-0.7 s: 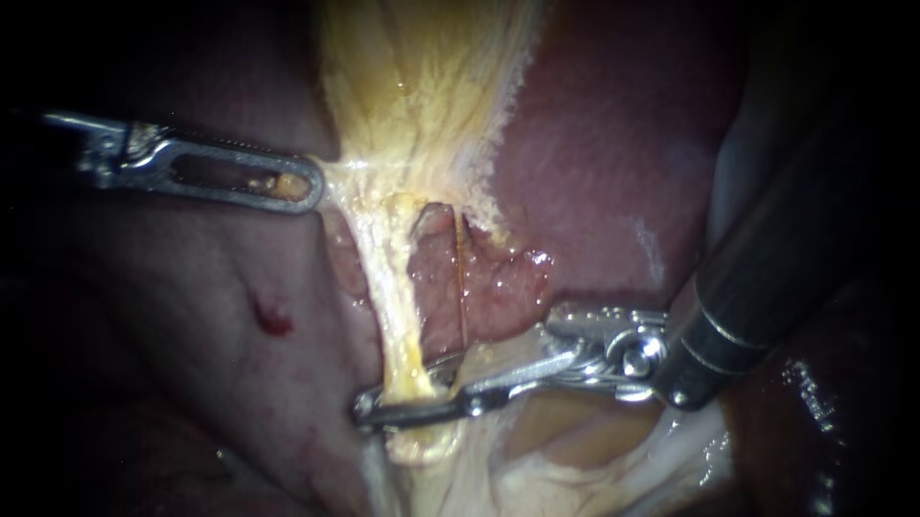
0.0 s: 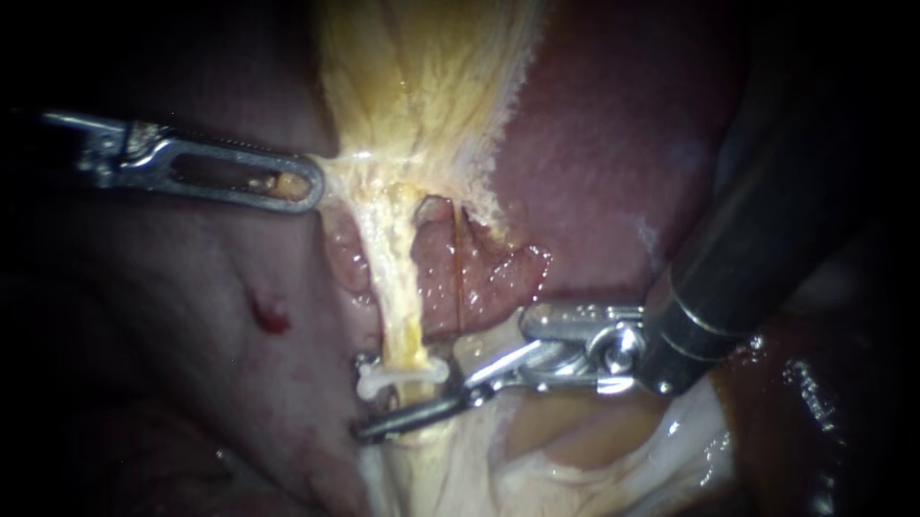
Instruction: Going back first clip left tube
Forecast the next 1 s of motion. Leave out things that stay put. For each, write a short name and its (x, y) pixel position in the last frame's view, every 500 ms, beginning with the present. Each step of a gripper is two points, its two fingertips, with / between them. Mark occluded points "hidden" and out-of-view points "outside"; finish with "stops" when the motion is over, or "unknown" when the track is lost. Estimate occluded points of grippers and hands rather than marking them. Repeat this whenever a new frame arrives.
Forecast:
right gripper: (359, 362)/(355, 434) (388, 303)/(375, 388) (489, 260)/(488, 346)

